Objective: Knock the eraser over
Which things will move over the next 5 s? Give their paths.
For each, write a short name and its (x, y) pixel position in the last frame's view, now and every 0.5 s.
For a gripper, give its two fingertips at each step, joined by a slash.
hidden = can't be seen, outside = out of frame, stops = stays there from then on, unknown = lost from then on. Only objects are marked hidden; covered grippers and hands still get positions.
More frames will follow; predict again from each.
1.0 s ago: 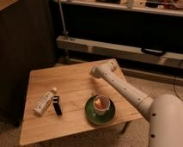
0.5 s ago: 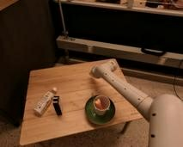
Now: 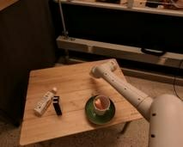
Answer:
robot's right gripper: (91, 74)/(90, 73) (91, 74)/(90, 73) (91, 74)/(90, 73) (87, 75)/(85, 74) (83, 80)/(81, 79) (81, 83)/(79, 81) (74, 96)/(72, 95) (69, 110)/(68, 109) (67, 114)/(65, 114) (63, 117)/(61, 116) (63, 115)/(61, 115)

